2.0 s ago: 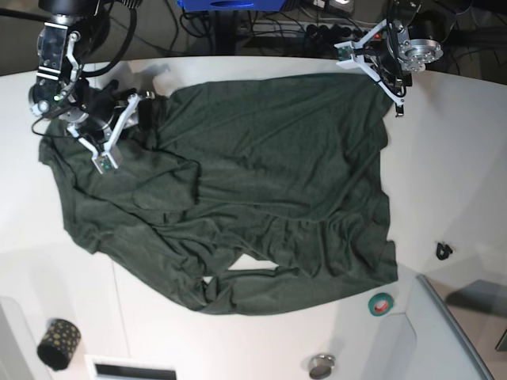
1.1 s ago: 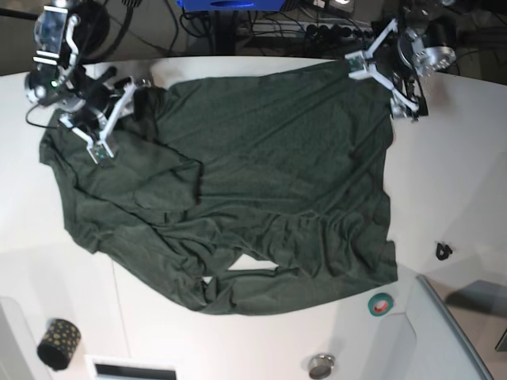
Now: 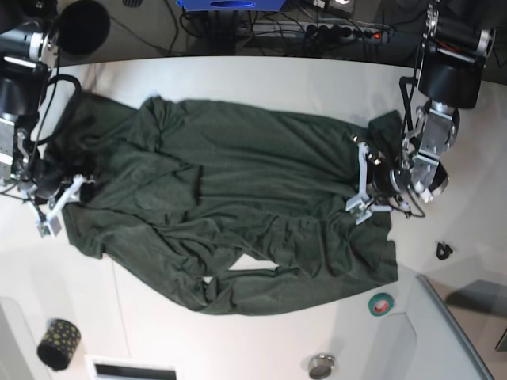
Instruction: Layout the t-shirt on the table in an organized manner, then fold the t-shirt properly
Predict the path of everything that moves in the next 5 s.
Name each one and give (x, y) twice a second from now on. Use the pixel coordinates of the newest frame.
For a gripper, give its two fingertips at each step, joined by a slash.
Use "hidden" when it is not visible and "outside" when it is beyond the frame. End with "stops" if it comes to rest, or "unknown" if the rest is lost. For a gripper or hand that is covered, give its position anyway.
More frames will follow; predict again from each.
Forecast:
dark green t-shirt: (231, 203) (230, 213) (233, 211) (236, 210) stops
robot's left gripper: (357, 177)/(357, 176) (352, 186)/(351, 186) (393, 179)/(379, 164) (415, 150)/(398, 137) (433, 125)/(414, 116) (430, 114)/(412, 105) (444, 112)/(426, 104) (442, 109)/(424, 102) (442, 109)/(424, 101) (442, 105)/(424, 97) (439, 99)/(421, 92)
robot's right gripper: (93, 198)/(78, 199) (85, 225)/(68, 229) (105, 183)/(76, 194) (132, 188)/(105, 200) (150, 180)/(128, 191) (130, 175)/(128, 176) (133, 186)/(122, 192) (145, 172)/(128, 181) (132, 189)/(131, 190) (152, 256)/(151, 257) (125, 219)/(95, 224)

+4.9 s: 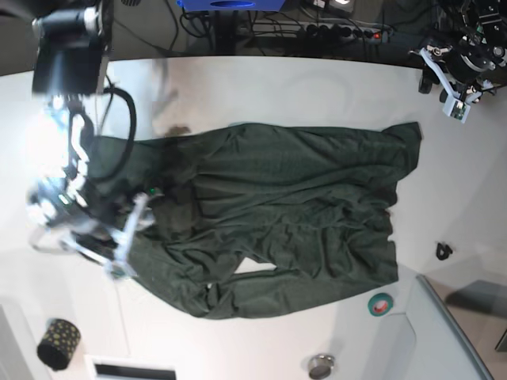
robot's left gripper: (440, 97)/(422, 89) (429, 108)/(412, 102) (447, 85)/(431, 85) (446, 75)/(416, 77) (446, 75)/(417, 77) (447, 75)/(418, 77) (447, 75)/(418, 77) (448, 75)/(419, 77) (442, 86)/(414, 91) (461, 109)/(433, 115) (459, 154)/(427, 126)
robot's right gripper: (159, 231)/(132, 245) (74, 140)/(57, 125) (85, 166)/(73, 150) (84, 178)/(75, 161) (57, 153)/(45, 134) (84, 176)/(61, 162) (79, 166)/(54, 156) (102, 169)/(77, 163) (95, 159)/(93, 158) stops

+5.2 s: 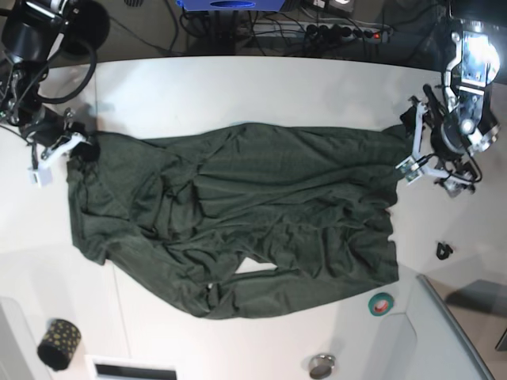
dark green t-shirt: (238, 213) (238, 213) (238, 213) (238, 213) (238, 213) (239, 211) (240, 208) (242, 206) (242, 205) (242, 203) (242, 201)
robot's left gripper: (438, 174)/(414, 139) (405, 167)/(391, 129) (401, 148)/(394, 130) (407, 157)/(400, 139) (409, 142)/(408, 139) (415, 151)/(414, 150) (410, 116)/(410, 115) (410, 106)/(404, 87) (413, 111)/(397, 91) (412, 53)/(393, 53) (426, 63)/(401, 69)
robot's right gripper: (96, 158)/(94, 158) (95, 158)/(94, 157) (95, 158)/(94, 158) (95, 158)/(94, 158) (95, 158)/(94, 158) (95, 158)/(94, 158) (95, 158)/(94, 158) (95, 158)/(94, 158) (95, 157)/(94, 157) (88, 154)/(87, 153) (86, 153)/(84, 153)

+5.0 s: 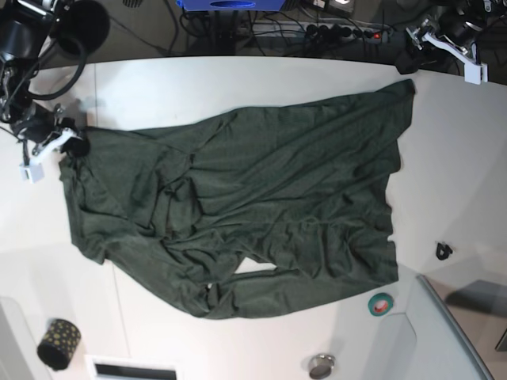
robot's left gripper: (427, 63)/(402, 68) (417, 57)/(395, 66) (435, 70)/(412, 80) (425, 73)/(402, 83) (422, 72)/(398, 82) (430, 63)/(408, 74) (430, 84)/(407, 94) (403, 92)/(383, 104) (379, 102)/(379, 102) (429, 164)/(429, 164) (438, 132)/(437, 132)
robot's right gripper: (86, 153)/(84, 153) (86, 153)/(84, 153) (86, 153)/(85, 153) (86, 153)/(85, 153) (86, 153)/(85, 153) (86, 154)/(85, 154) (86, 154)/(85, 154) (86, 154)/(85, 154) (86, 154)/(85, 154) (94, 168)/(92, 168) (78, 137)/(76, 137)

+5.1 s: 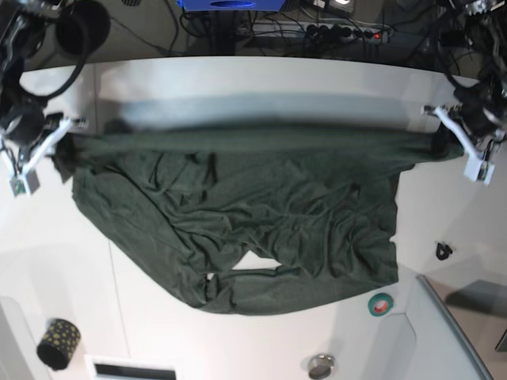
dark green t-shirt: (249, 211) (238, 264) (222, 251) (220, 236) (222, 221) (221, 261) (215, 266) (211, 216) (216, 199) (218, 196) (219, 195)
robot's left gripper: (435, 148)/(434, 148) (404, 301)/(403, 300) (393, 258)/(392, 257) (381, 124)/(380, 123) (386, 164)/(385, 164) (385, 192)/(385, 191) (382, 333)/(381, 332) (363, 139)/(362, 138) (375, 122)/(375, 122) (385, 116)/(366, 102) (387, 153)/(383, 151)
robot's right gripper: (72, 162)/(70, 162) (44, 322)/(42, 321) (36, 251)/(34, 251) (73, 152)/(72, 152) (64, 183)/(62, 183) (63, 204)/(61, 204) (14, 295)/(12, 295) (72, 150)/(70, 150) (77, 125)/(76, 125) (72, 129)/(50, 126) (60, 178)/(59, 178)

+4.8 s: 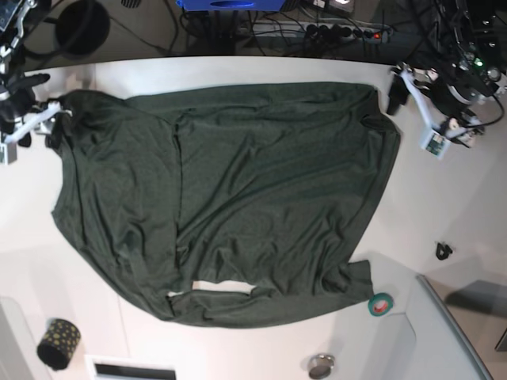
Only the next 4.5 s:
dark green t-shirt: (219, 195) (218, 195) (216, 193) (211, 188) stops
robot's left gripper: (427, 134)/(388, 109) (364, 151)/(364, 151) (372, 127)/(372, 127) (388, 142)/(388, 142) (308, 120)/(308, 120) (384, 79)/(384, 79) (391, 85)/(391, 85) (360, 111)/(360, 111) (378, 62)/(378, 62) (400, 75)/(400, 75)
robot's right gripper: (58, 154)/(34, 152) (76, 171)/(75, 171) (50, 157)/(49, 157) (49, 162)/(48, 162) (52, 165)/(52, 165) (60, 160)/(59, 160) (69, 157)/(69, 157) (67, 170)/(66, 170) (66, 169)/(65, 169) (63, 173)/(63, 173)

